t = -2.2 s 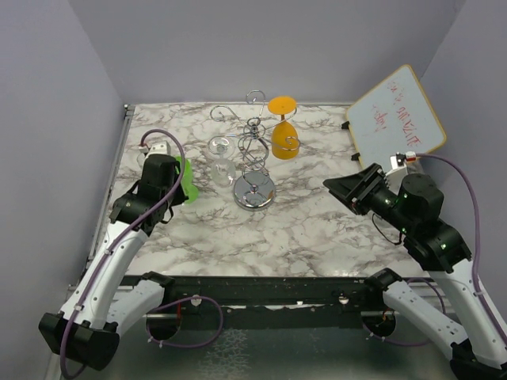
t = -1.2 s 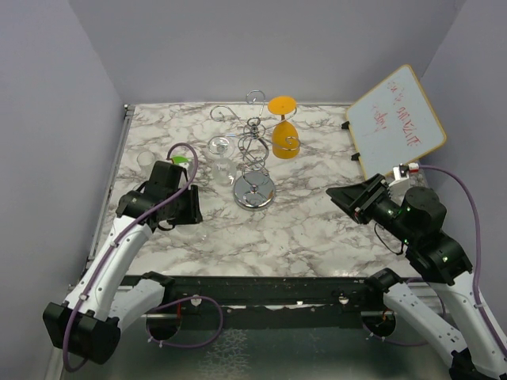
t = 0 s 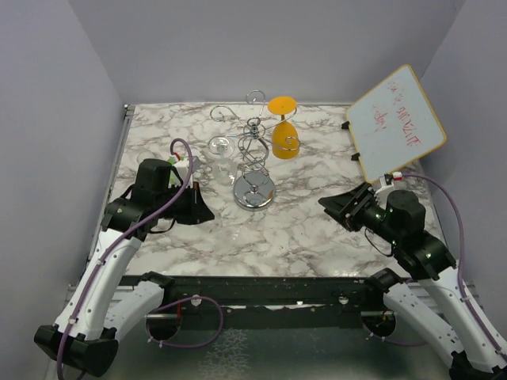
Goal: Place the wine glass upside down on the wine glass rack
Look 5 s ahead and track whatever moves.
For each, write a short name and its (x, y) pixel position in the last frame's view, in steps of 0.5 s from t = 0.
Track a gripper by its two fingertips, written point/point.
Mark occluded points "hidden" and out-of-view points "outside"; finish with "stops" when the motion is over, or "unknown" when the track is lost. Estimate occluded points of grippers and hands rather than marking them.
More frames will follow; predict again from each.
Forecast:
clear wine glass: (218, 224) (244, 219) (269, 217) (289, 207) (304, 189) (311, 182) (314, 180) (317, 180) (326, 180) (335, 181) (318, 172)
robot's left gripper: (215, 216)/(215, 216) (233, 212)/(233, 212) (266, 218)/(266, 218) (282, 210)/(282, 210) (302, 196)/(302, 196) (308, 193)/(308, 193) (311, 196)/(311, 196) (307, 200)/(310, 203) (289, 199)/(307, 219) (254, 189)/(279, 207) (199, 178)/(227, 190)
robot's right gripper: (320, 200)/(325, 208) (318, 205)/(323, 216) (316, 204)/(323, 216) (324, 188)/(328, 199) (332, 184)/(332, 197) (327, 173)/(326, 184) (322, 174)/(321, 178) (321, 172)/(321, 173) (335, 167)/(335, 167) (335, 171)/(336, 171) (316, 166)/(316, 166)

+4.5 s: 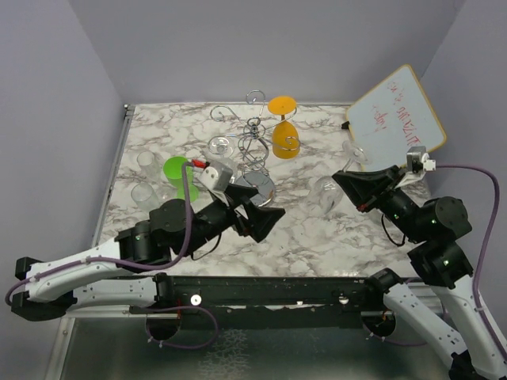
clear wine glass: (336, 181) (319, 172) (304, 164) (293, 160) (286, 160) (283, 164) (283, 170) (286, 170) stops
robot's left gripper: (260, 191)/(284, 210) (199, 178)/(228, 191) (197, 177)/(228, 188) (194, 175)/(226, 185) (190, 173)/(222, 183) (193, 175)/(225, 184) (194, 177)/(227, 187) (195, 178)/(228, 188) (198, 178)/(231, 189) (198, 178)/(231, 189) (209, 169)/(244, 181)
robot's right gripper: (337, 171)/(337, 171) (316, 168)/(317, 168) (305, 152)/(305, 151) (292, 150)/(292, 150) (285, 150)/(285, 150) (279, 156)/(279, 155) (278, 161)/(278, 160) (284, 164)/(284, 163) (287, 161)/(288, 160) (283, 170)/(291, 159) (297, 186)/(307, 170)

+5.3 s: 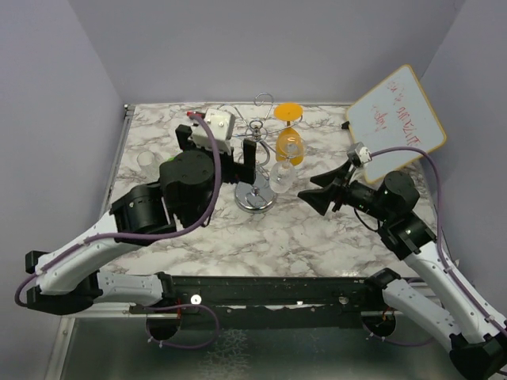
clear champagne flute: (154, 174) (154, 174) (154, 174) (154, 174) (154, 172) (155, 145) (153, 100) (230, 95) (302, 98) (354, 130) (356, 139)
robot's left gripper: (215, 138)/(254, 148) (170, 96)/(201, 94) (153, 136)/(167, 132) (149, 151)/(159, 148) (157, 155)/(157, 155) (156, 137)/(156, 137) (146, 86)/(146, 86) (181, 55)/(181, 55) (273, 87)/(273, 87) (327, 121)/(327, 121) (330, 140)/(330, 140)
robot's right gripper: (300, 193)/(310, 179) (316, 186)/(331, 180) (323, 180)/(338, 183) (321, 185)/(336, 190) (319, 186)/(334, 191) (321, 186)/(336, 190) (320, 182)/(335, 187) (324, 176)/(338, 180) (335, 177)/(347, 182) (354, 180)/(355, 179) (383, 159)/(372, 169)

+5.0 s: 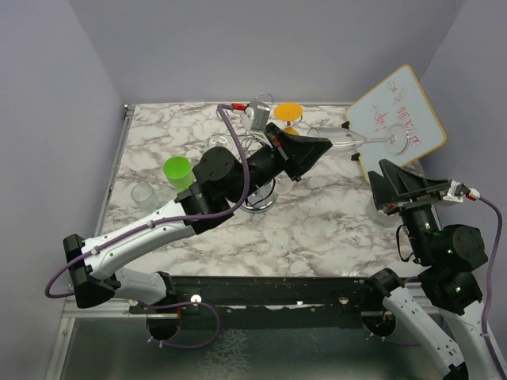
clear champagne flute: (356, 139) (356, 141) (352, 149) (352, 154) (354, 163) (358, 180) (358, 195) (344, 202) (337, 206) (333, 210) (328, 211)
robot's left gripper: (330, 140)/(330, 140) (332, 145)/(332, 145) (328, 155)/(328, 155) (328, 161)/(328, 161) (307, 160)/(322, 172) (295, 168)/(316, 189) (316, 177)/(330, 195) (320, 183)/(334, 194) (326, 188)/(333, 190) (330, 190)/(330, 190) (331, 197)/(331, 197)
robot's right gripper: (383, 159)/(372, 169) (376, 150)/(365, 162) (366, 146)/(358, 154) (359, 147)/(356, 149) (363, 151)/(362, 151) (364, 166)/(365, 166) (343, 188)/(345, 185) (327, 197)/(328, 194) (322, 202)/(323, 199) (320, 206)/(320, 203) (318, 209)/(320, 204)

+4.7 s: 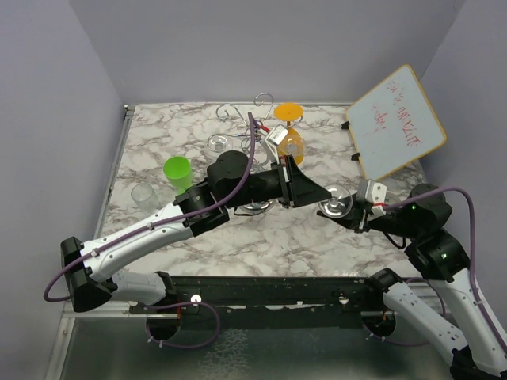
clear champagne flute: (331, 212) (326, 211) (321, 209) (318, 208) (317, 208) (315, 208) (310, 208) (304, 200) (279, 198) (263, 191) (252, 186)
robot's left gripper: (331, 195)/(332, 195) (327, 196)/(327, 196) (319, 190)/(319, 190) (318, 190)/(318, 190) (315, 191)/(315, 191) (314, 190)/(314, 190) (300, 185)/(306, 180) (249, 153)/(265, 156) (224, 143)/(252, 149) (209, 142)/(240, 147) (205, 141)/(236, 145)
robot's right gripper: (318, 207)/(319, 204) (317, 212)/(320, 202) (313, 207)/(315, 200) (310, 208)/(312, 199) (309, 209)/(313, 198) (308, 205)/(309, 199) (307, 201)/(307, 200) (305, 193)/(305, 192) (282, 188)/(283, 187) (259, 180)/(260, 180) (253, 174)/(254, 174)

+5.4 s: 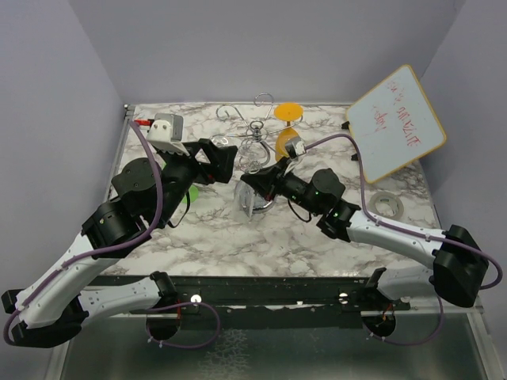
green plastic goblet: (181, 179) (181, 179) (181, 179) (181, 179) hidden (181, 179) (182, 179) (178, 166) (171, 133) (177, 105) (220, 104)
robot's left gripper: (204, 143)/(235, 147) (204, 144)/(235, 148) (204, 145)/(236, 149) (197, 142)/(232, 147) (188, 127)/(225, 128) (147, 121)/(175, 115) (158, 175)/(170, 172) (168, 174)/(168, 174) (139, 127)/(139, 127) (146, 106)/(146, 106) (186, 104)/(186, 104)
robot's right gripper: (243, 175)/(244, 175) (239, 185)/(239, 184) (248, 184)/(248, 183) (246, 186)/(257, 176) (258, 198)/(270, 182) (281, 216)/(291, 196) (300, 209)/(313, 193) (299, 201)/(312, 190) (310, 186)/(324, 182) (312, 178)/(324, 176) (317, 177)/(326, 173)

